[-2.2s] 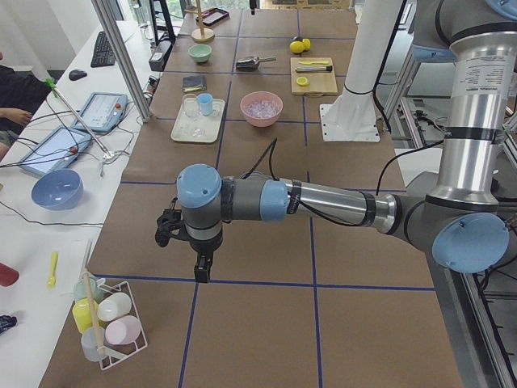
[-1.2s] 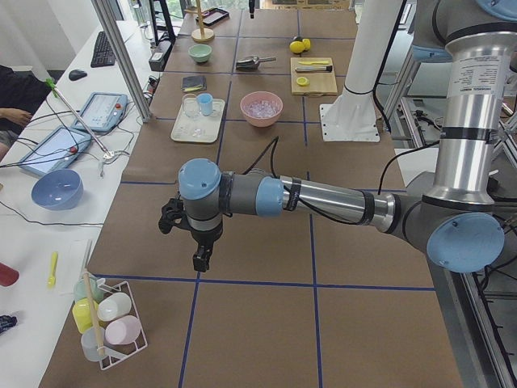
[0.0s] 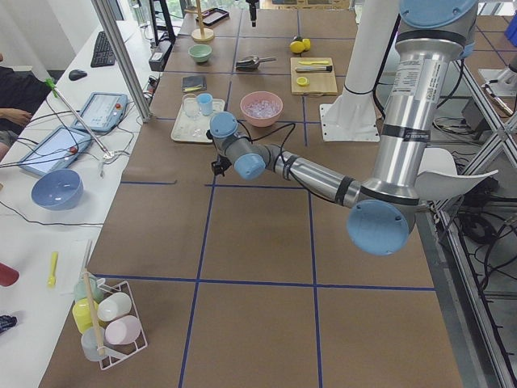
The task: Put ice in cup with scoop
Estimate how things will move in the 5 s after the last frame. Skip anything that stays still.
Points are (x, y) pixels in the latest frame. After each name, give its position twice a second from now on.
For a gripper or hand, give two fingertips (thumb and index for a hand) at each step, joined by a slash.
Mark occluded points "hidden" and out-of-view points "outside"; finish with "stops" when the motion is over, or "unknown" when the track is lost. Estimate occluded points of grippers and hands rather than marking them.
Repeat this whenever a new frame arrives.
metal scoop: (252, 62) (252, 62) (252, 62) (252, 62) (252, 62) (252, 62) (252, 62) (252, 60) (249, 51) (251, 58) (252, 64)
hand on the right: outside (2, 62)/(4, 57) (2, 63)/(4, 58) (2, 64)/(5, 59) (2, 62)/(4, 57) (1, 60)/(4, 55) (1, 56)/(3, 51) (0, 49)/(2, 45) outside outside (1, 47)/(3, 42)
robot's left gripper: (224, 174)/(244, 164) (241, 142)/(261, 137) (252, 136)/(271, 133) (253, 136)/(271, 134) (249, 135)/(267, 133) stops
robot's right gripper: (255, 29)/(254, 23) (260, 33)/(258, 27) (264, 41)/(263, 35) (268, 53)/(269, 45) (271, 59)/(272, 51) (272, 64)/(274, 56) (271, 67)/(273, 59) (272, 65)/(272, 62) (270, 54)/(270, 52) stops

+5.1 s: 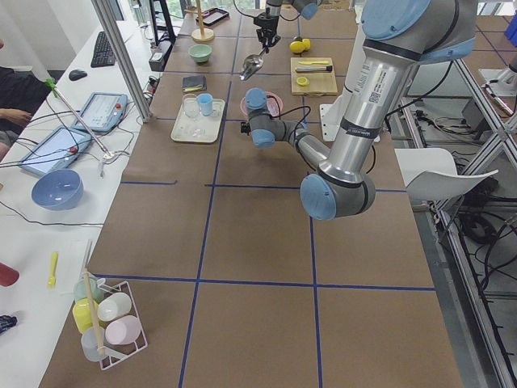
metal scoop: (253, 65) (255, 69) (257, 72) (260, 74) (262, 76) (264, 80) (266, 83) (268, 85) stops
hand on the right: (1, 47)/(3, 42) (2, 50)/(4, 45) (2, 53)/(5, 49) (2, 53)/(4, 49) (1, 53)/(3, 49) (2, 55)/(4, 50) (2, 56)/(6, 52) (2, 59)/(6, 54) (2, 61)/(6, 56) (20, 63)/(24, 58) (43, 65)/(50, 60)
robot's right gripper: (268, 55)/(265, 53) (264, 53)/(260, 52) (269, 54)/(265, 53) (272, 54)/(268, 52) (274, 55)/(269, 53) (275, 59)/(271, 57) (277, 61)/(273, 60) stops

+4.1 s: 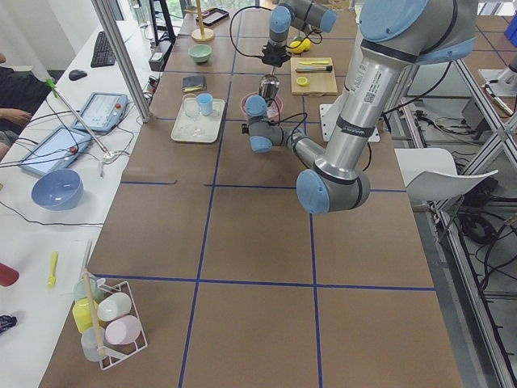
metal scoop: (269, 87) (268, 87) (268, 87) (267, 89) (267, 91) (268, 94) (269, 97) (269, 98) (268, 97) (265, 95) (259, 90)
hand on the right: (2, 61)/(6, 57) (26, 64)/(31, 58) (50, 66)/(57, 60) (40, 67)/(46, 62) (21, 67)/(26, 64) (8, 67)/(12, 65) stops
robot's right gripper: (279, 65)/(275, 63) (280, 61)/(275, 60) (278, 64)/(274, 63) (276, 68)/(272, 67) (276, 72)/(272, 71) (276, 76)/(272, 75) (277, 80)/(273, 79) (276, 82)/(272, 81) (276, 84)/(272, 83) stops

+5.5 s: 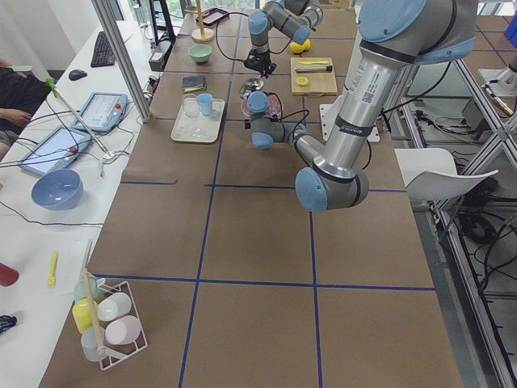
metal scoop: (253, 86) (239, 81) (225, 77) (214, 74) (214, 76) (213, 78) (214, 79) (214, 79) (213, 73) (213, 67) (212, 60)
robot's left gripper: (253, 128)/(271, 125) (253, 130)/(271, 127) (252, 130)/(270, 127) (252, 132)/(270, 129) (253, 132)/(271, 130) (253, 133)/(271, 130) (253, 133)/(271, 130) (253, 133)/(271, 130) (251, 132)/(269, 129) (236, 134)/(255, 131) (214, 143)/(234, 139)
robot's right gripper: (268, 79)/(265, 78) (259, 70)/(257, 68) (246, 69)/(244, 67) (242, 68)/(240, 66) (238, 66)/(236, 64) (237, 65)/(234, 63) (235, 61)/(233, 59) (236, 60)/(233, 58) (235, 59)/(232, 57) (234, 57)/(231, 55) (236, 52)/(234, 50)

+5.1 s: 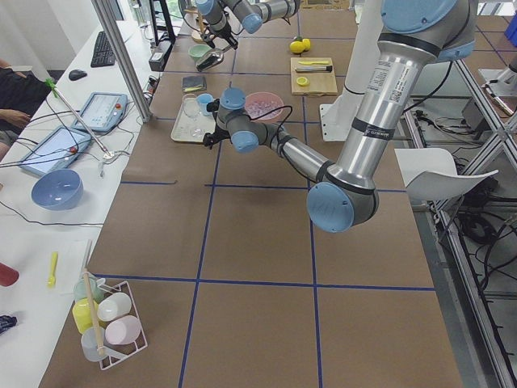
metal scoop: (212, 58) (220, 47) (228, 37) (238, 49) (247, 60) (248, 63) stops
robot's left gripper: (211, 147)/(231, 142) (204, 167)/(224, 162) (192, 195)/(211, 186) (193, 216)/(209, 200) (198, 222)/(212, 202) (197, 221)/(211, 201) (197, 221)/(211, 201) (195, 229)/(208, 208) (192, 255)/(201, 228) (200, 282)/(208, 252) (204, 284)/(212, 254)
robot's right gripper: (237, 50)/(235, 48) (243, 43)/(242, 40) (256, 43)/(255, 40) (268, 52)/(268, 50) (271, 64)/(271, 62) (271, 67)/(271, 65) (272, 67)/(272, 63) (263, 49)/(265, 40) (248, 24)/(250, 16) (250, 19)/(251, 11) (250, 14)/(251, 7)

